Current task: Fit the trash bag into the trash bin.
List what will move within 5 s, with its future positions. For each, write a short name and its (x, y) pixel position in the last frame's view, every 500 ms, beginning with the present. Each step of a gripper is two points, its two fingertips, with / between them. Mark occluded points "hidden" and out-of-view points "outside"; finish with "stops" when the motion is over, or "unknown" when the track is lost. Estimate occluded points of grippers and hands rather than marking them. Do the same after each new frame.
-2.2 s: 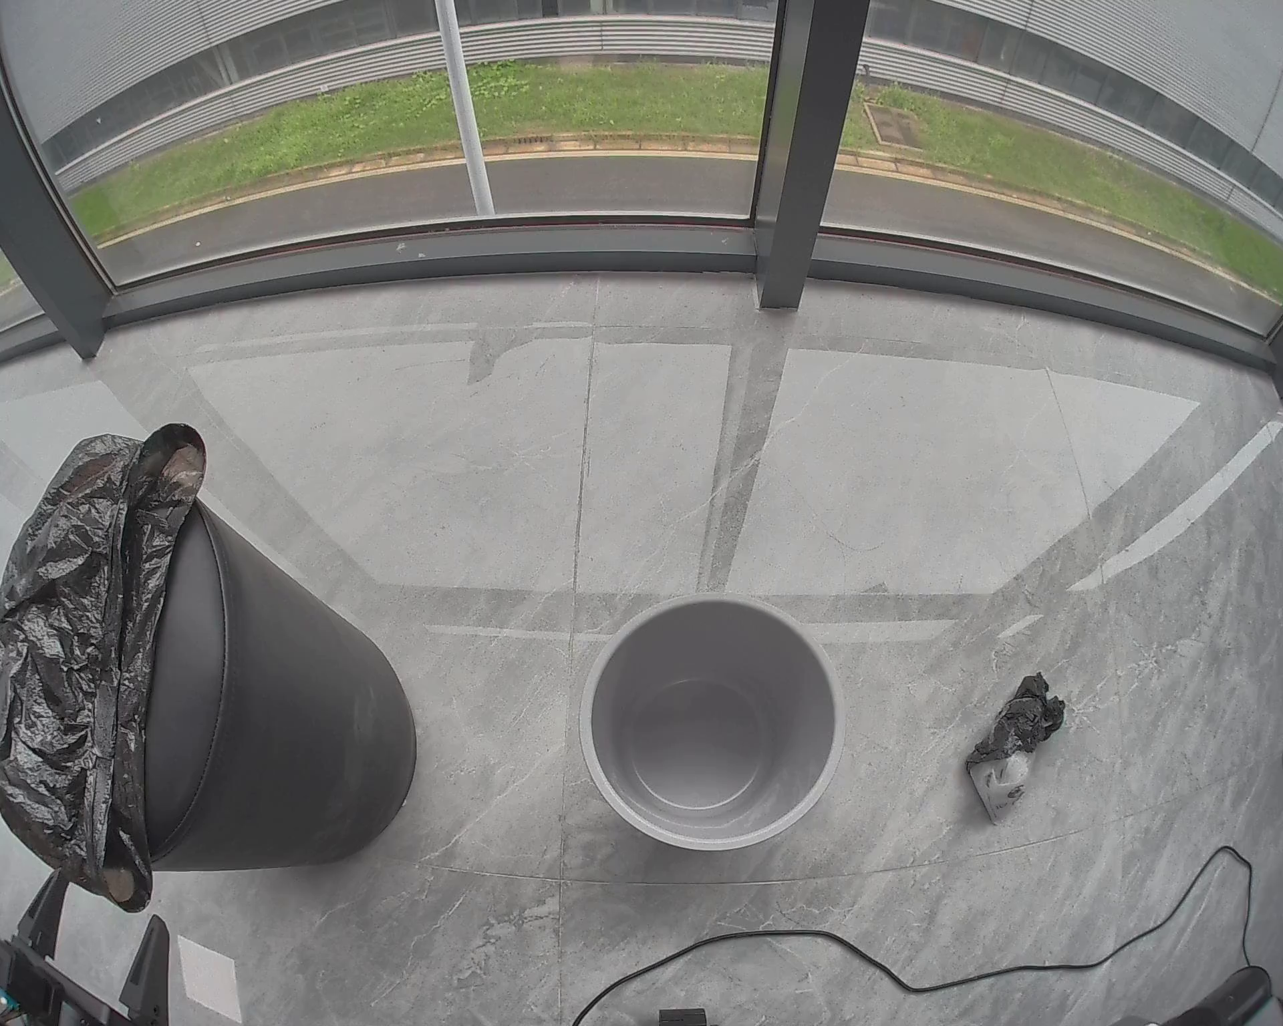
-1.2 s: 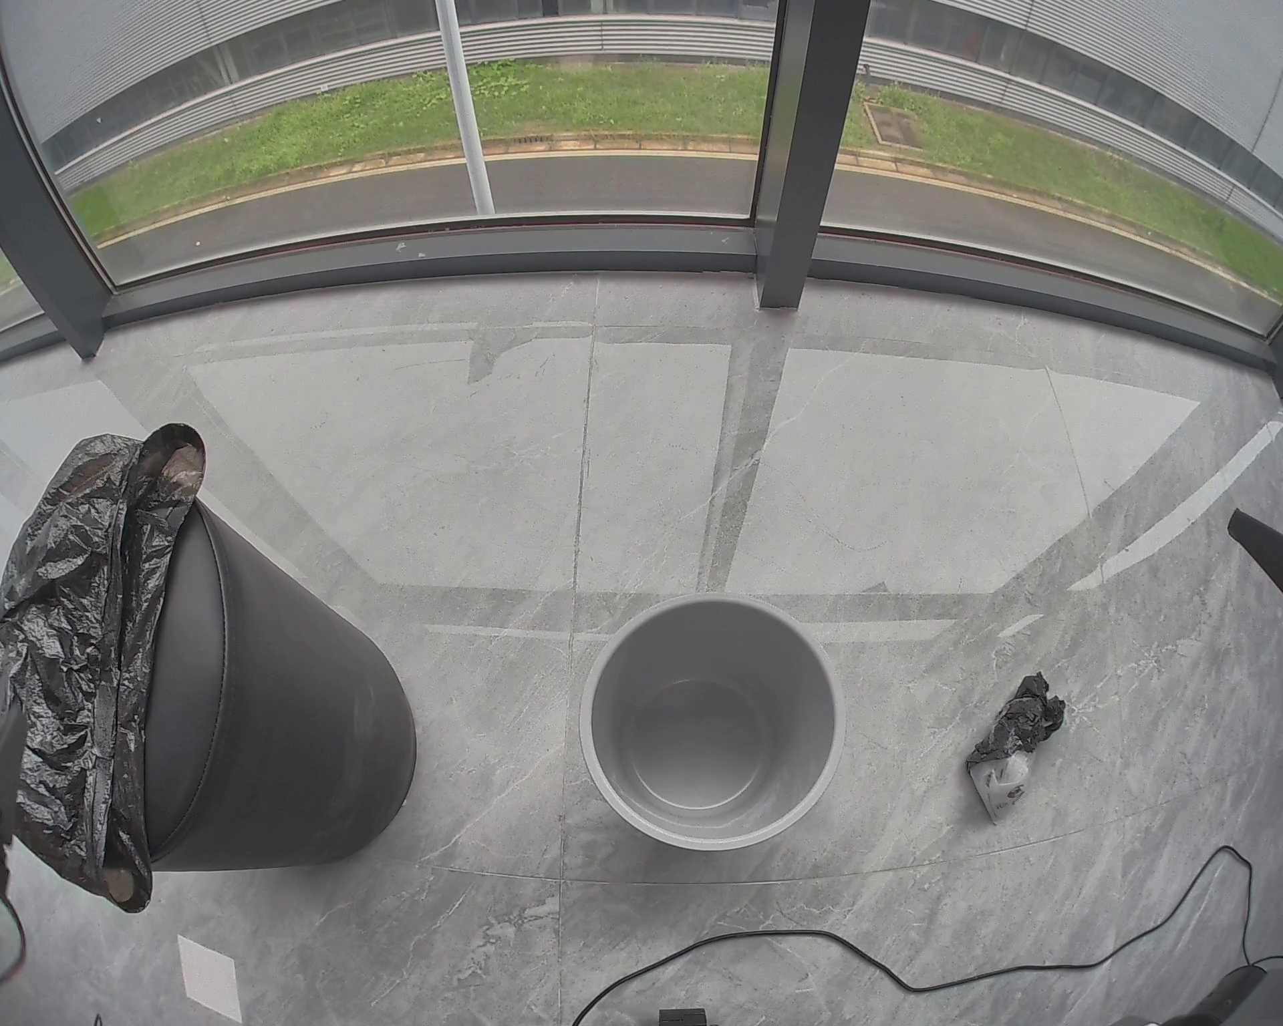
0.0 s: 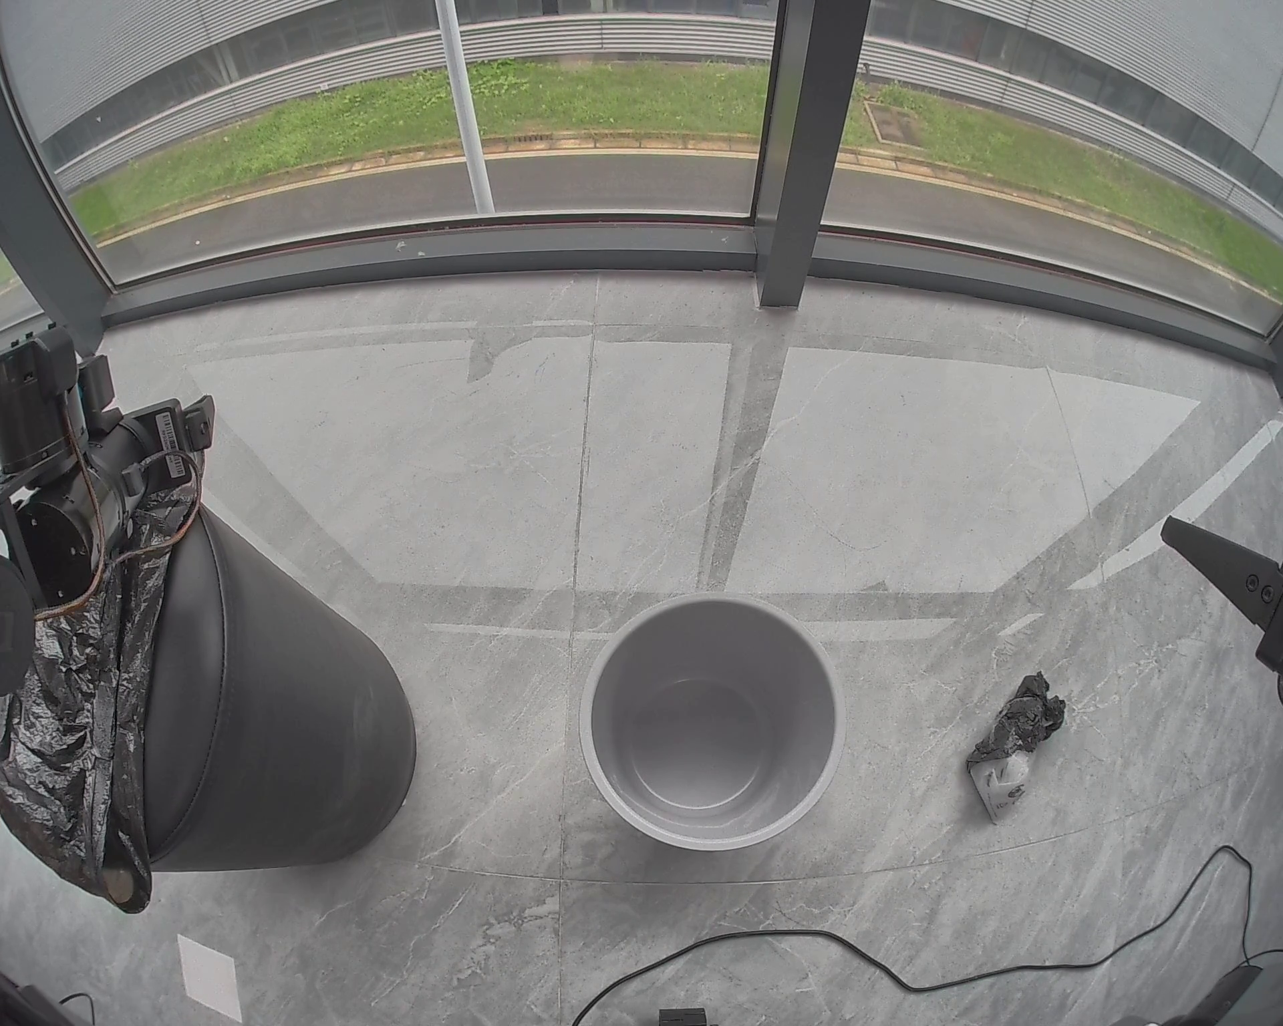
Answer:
black trash bag: (84, 653) (84, 655) (84, 656) (84, 653) (83, 644) (148, 611) (329, 499) (497, 421) (562, 413) (585, 421) (618, 412)
robot's left gripper: (107, 433)/(207, 402) (78, 493)/(174, 472) (104, 484)/(199, 462) (111, 474)/(184, 457) (140, 444)/(144, 443) (258, 418)/(262, 414) (421, 289)/(425, 283) (513, 215)/(517, 204) (556, 184)/(559, 170) (595, 224)/(600, 209) (625, 236)/(629, 222)
robot's right gripper: (1170, 530)/(1200, 558) (1168, 535)/(1199, 563) (1166, 540)/(1197, 568) (1160, 547)/(1193, 573) (1160, 548)/(1192, 574) (1133, 602)/(1159, 608) (1039, 710)/(1069, 674) (839, 705)/(910, 665) (706, 724)/(796, 688) (625, 777)/(728, 732) (608, 782)/(715, 736)

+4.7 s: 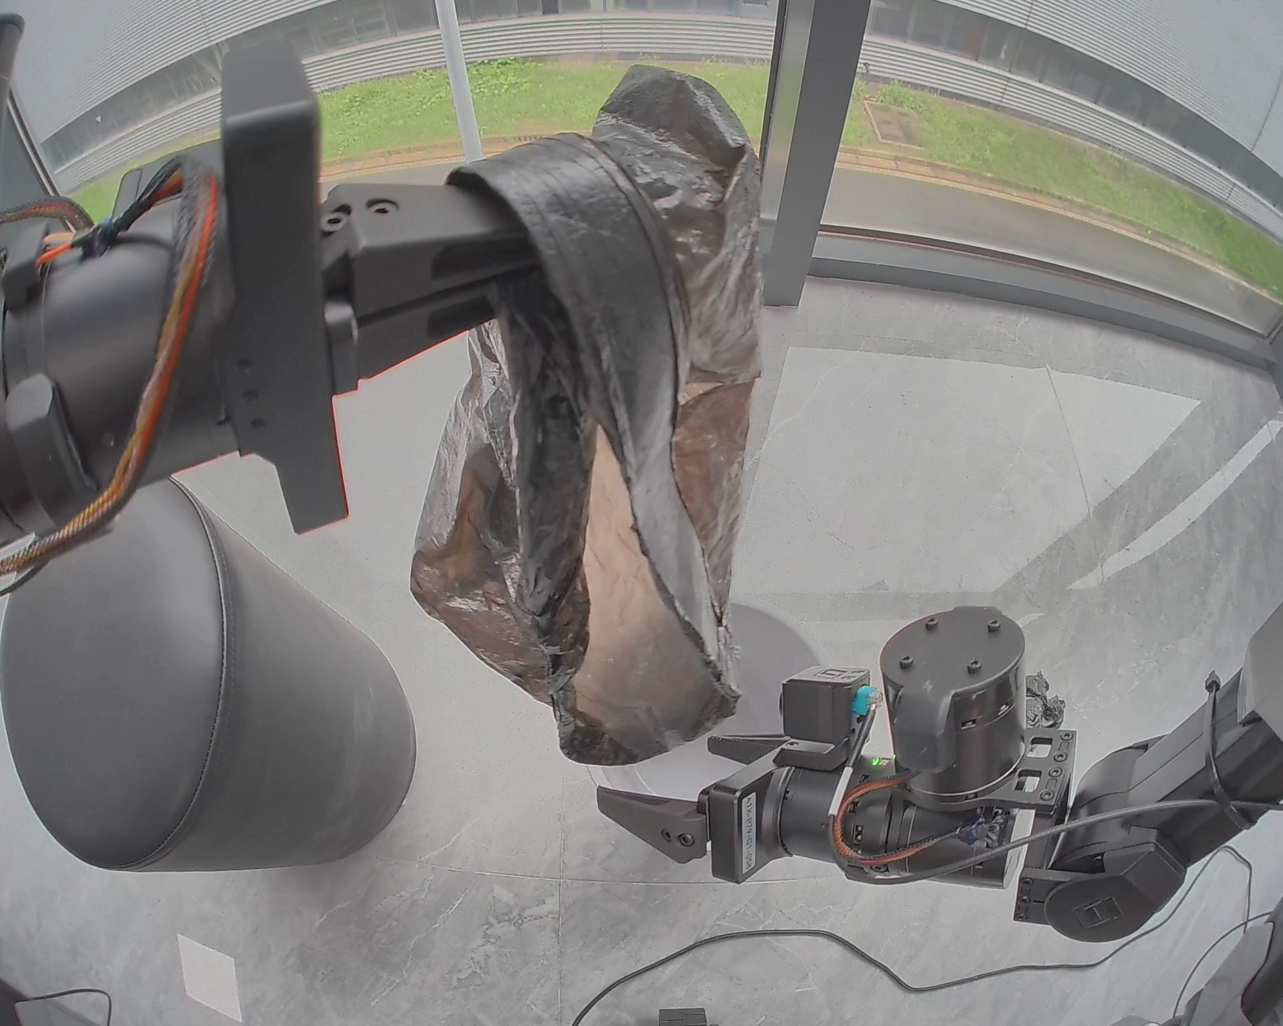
black trash bag: (601, 417) (619, 415) (599, 430) (589, 427) (660, 521) (726, 707) (749, 761) (756, 775) (736, 728) (716, 681) (702, 665)
robot's left gripper: (617, 227)/(621, 213) (626, 240)/(630, 226) (597, 244)/(602, 229) (588, 246)/(592, 231) (559, 333)/(562, 321) (599, 524)/(603, 517) (643, 687)/(648, 682) (674, 690)/(679, 686) (656, 667)/(660, 663) (635, 591)/(639, 587) (612, 587)/(616, 582)
robot's right gripper: (605, 799)/(711, 750) (618, 772)/(723, 724) (597, 727)/(704, 686) (652, 716)/(656, 715) (752, 793)/(756, 792) (852, 934)/(854, 932) (886, 951)/(889, 950) (864, 845)/(867, 845) (831, 790)/(833, 791) (806, 731)/(808, 732) (779, 698)/(781, 699)

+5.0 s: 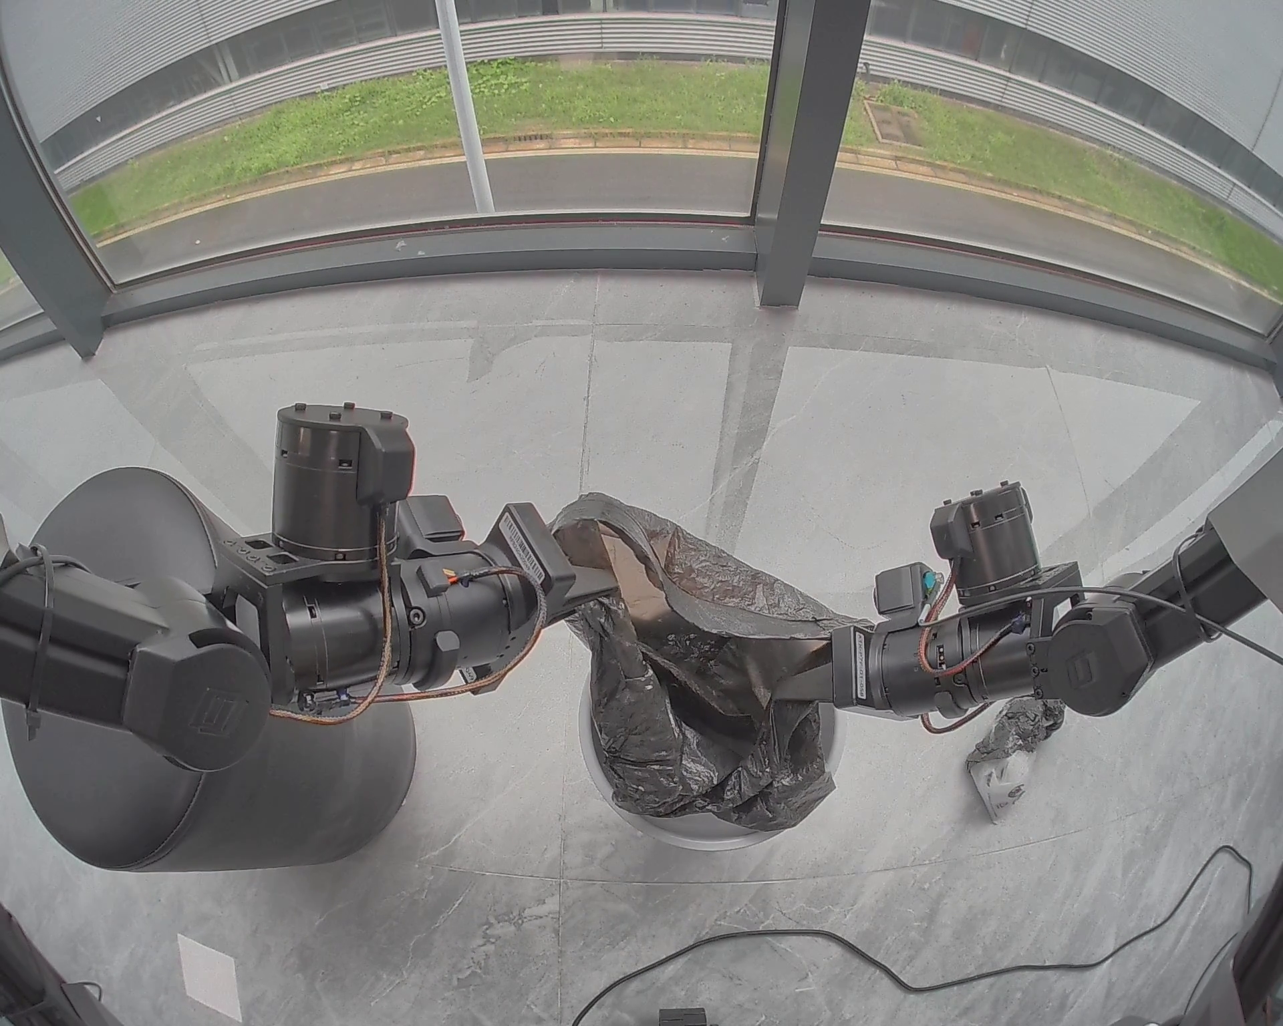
black trash bag: (702, 665) (708, 689) (704, 679) (701, 669) (700, 671) (710, 705) (726, 737) (735, 756) (720, 741) (715, 731) (713, 727)
robot's left gripper: (612, 587)/(616, 582) (613, 636)/(617, 632) (623, 643)/(627, 639) (623, 603)/(627, 599) (611, 612)/(615, 608) (599, 658)/(603, 654) (605, 706)/(609, 703) (613, 754)/(618, 751) (570, 729)/(574, 726) (567, 705)/(571, 703) (560, 700)/(564, 698)
robot's right gripper: (779, 698)/(781, 699) (802, 749)/(805, 749) (805, 742)/(808, 742) (778, 707)/(781, 707) (776, 723)/(778, 723) (811, 768)/(813, 768) (833, 799)/(836, 798) (855, 808)/(857, 807) (864, 773)/(867, 773) (866, 745)/(868, 746) (869, 738)/(871, 738)

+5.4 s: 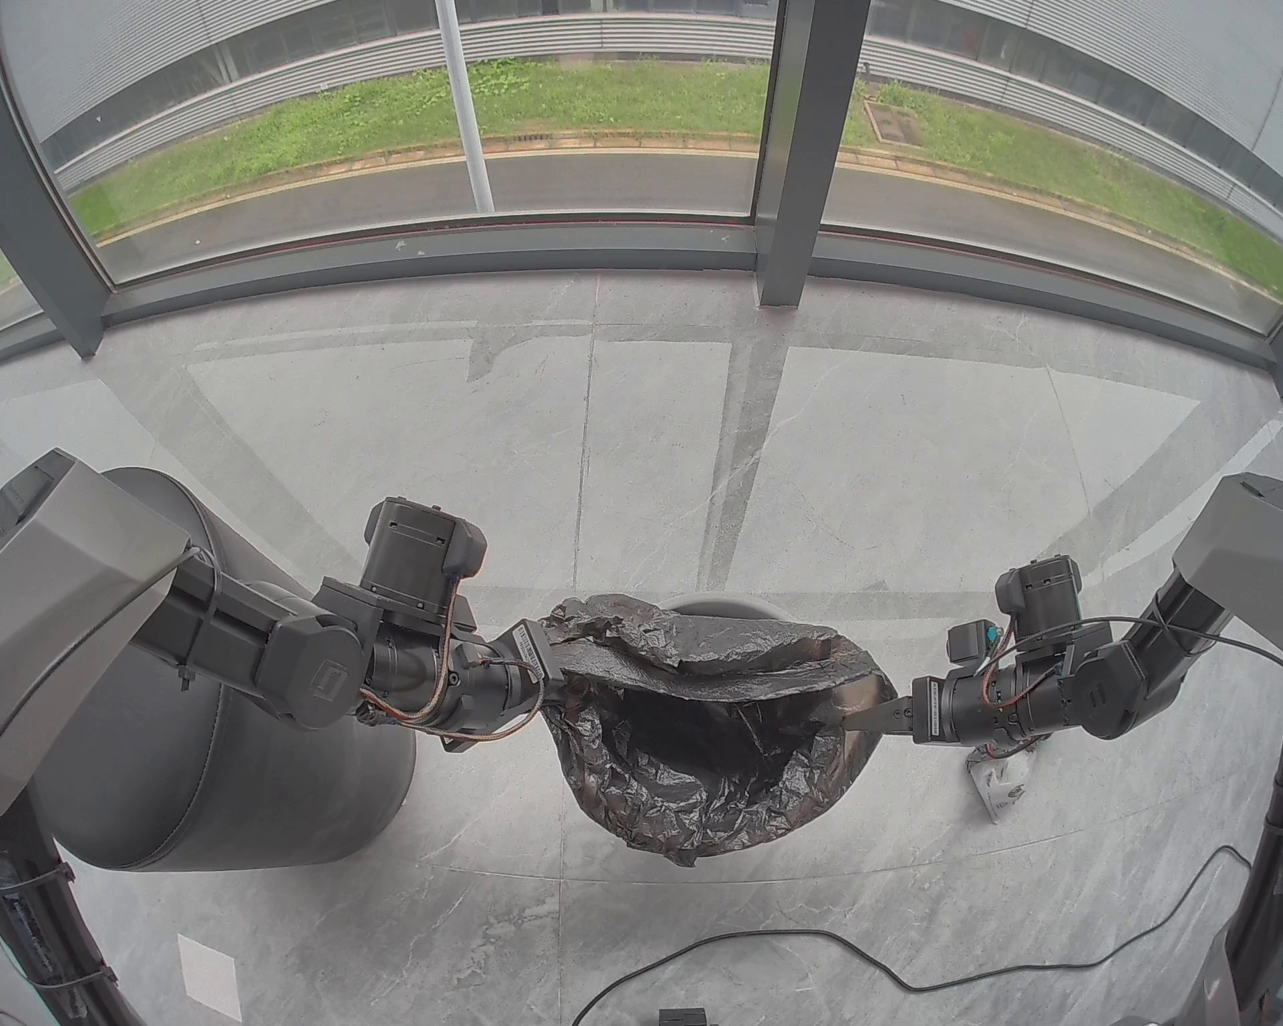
robot's left gripper: (562, 697)/(566, 695) (567, 700)/(571, 697) (569, 695)/(573, 693) (573, 692)/(577, 690) (575, 691)/(579, 688) (574, 690)/(579, 688) (574, 686)/(578, 684) (573, 689)/(577, 686) (587, 705)/(592, 703) (570, 722)/(574, 722) (577, 704)/(581, 703)
robot's right gripper: (850, 729)/(886, 733) (836, 716)/(895, 717) (804, 664)/(889, 644) (730, 713)/(805, 619) (676, 764)/(746, 661) (660, 746)/(730, 652) (672, 721)/(741, 636) (710, 674)/(713, 671) (741, 626)/(744, 623) (757, 592)/(760, 589) (745, 586)/(748, 583)

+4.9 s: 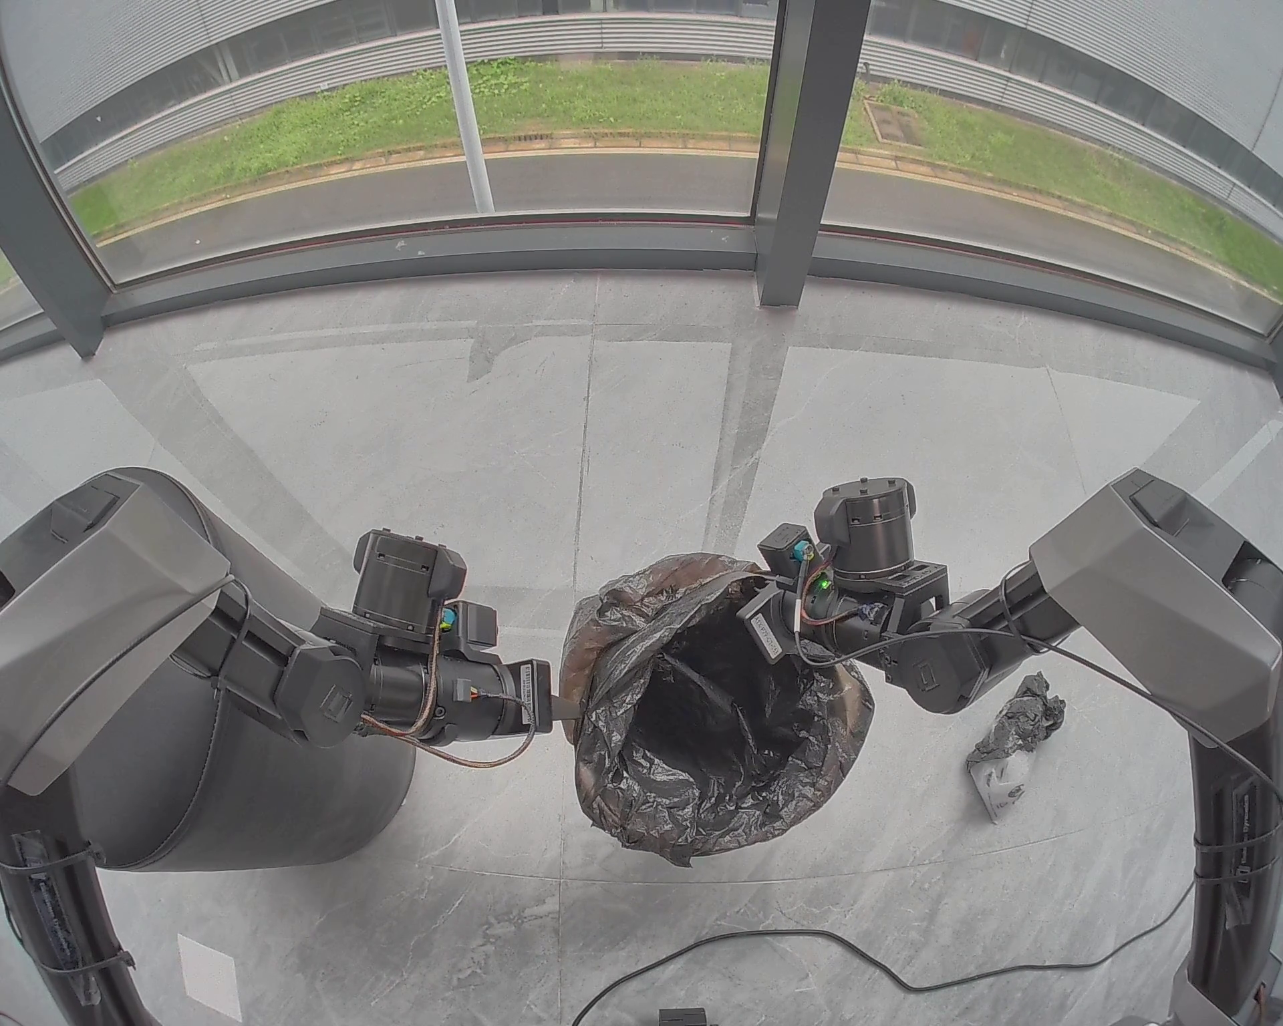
black trash bag: (716, 703) (716, 697) (716, 699) (714, 703) (712, 710) (713, 715) (712, 718) (709, 719) (706, 721) (702, 723) (698, 728)
robot's left gripper: (576, 708)/(580, 708) (566, 676)/(570, 675) (564, 679)/(568, 678) (587, 652)/(591, 650) (571, 687)/(639, 676) (603, 712)/(713, 707) (557, 617)/(657, 683) (535, 641)/(628, 704) (525, 621)/(622, 679) (504, 601)/(601, 652) (482, 605)/(576, 652)

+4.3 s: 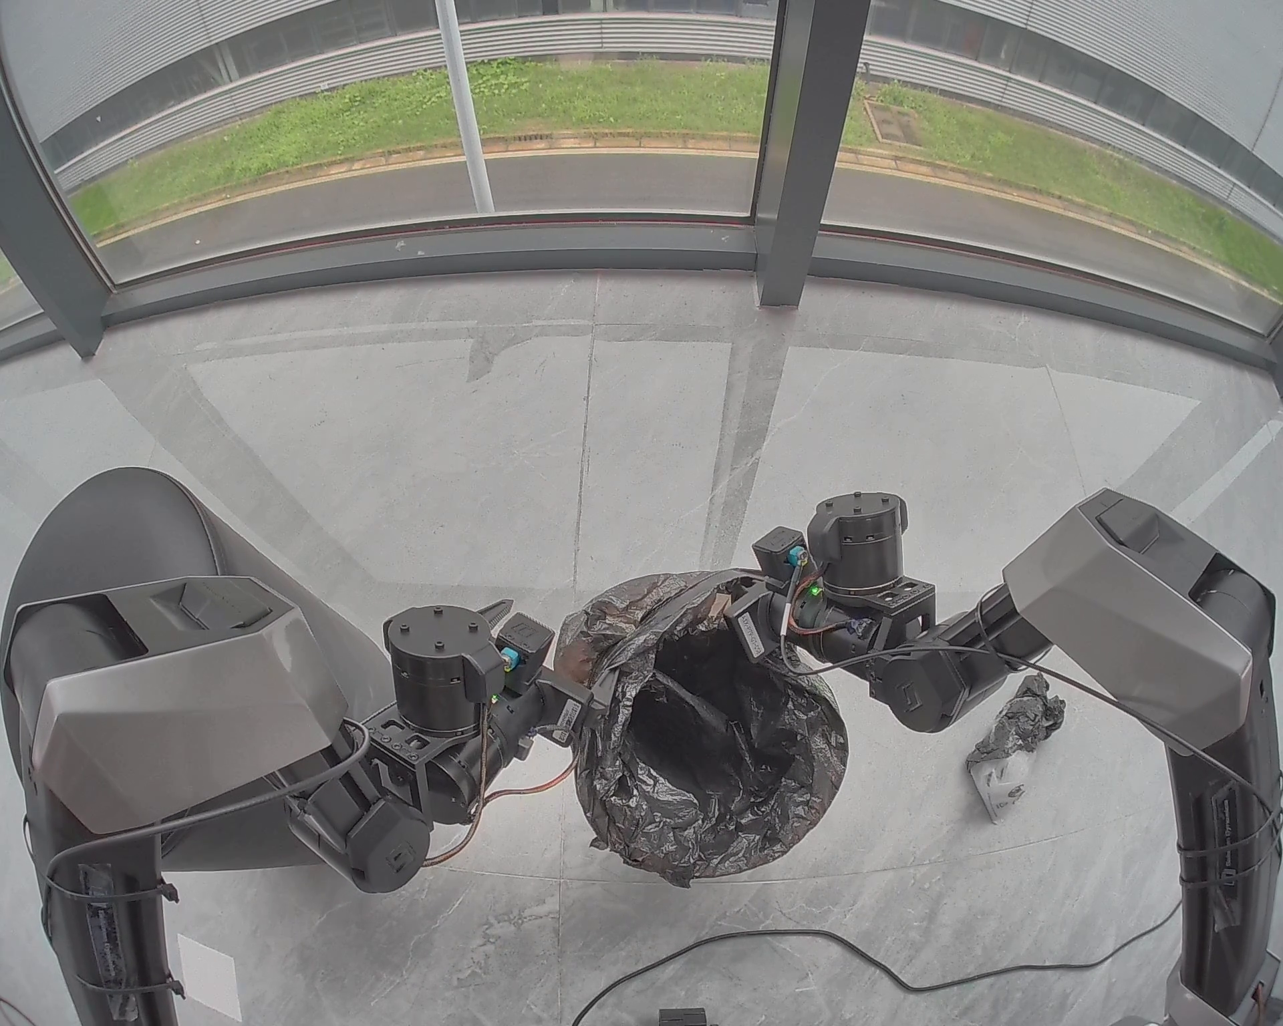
black trash bag: (704, 721) (700, 726) (696, 731) (699, 738) (703, 745) (708, 749) (708, 749) (709, 748) (713, 743) stops
robot's left gripper: (515, 607)/(613, 661) (484, 602)/(579, 649) (482, 615)/(574, 661) (486, 625)/(577, 670) (489, 634)/(580, 680) (501, 630)/(595, 672) (501, 617)/(598, 657) (503, 624)/(600, 664) stops
robot's right gripper: (734, 585)/(736, 582) (730, 585)/(733, 583) (729, 595)/(733, 592) (729, 601)/(732, 599) (731, 606)/(738, 601) (690, 611)/(772, 566) (678, 615)/(763, 566) (714, 653)/(798, 603) (756, 657)/(838, 610) (767, 642)/(848, 598) (773, 643)/(855, 598)

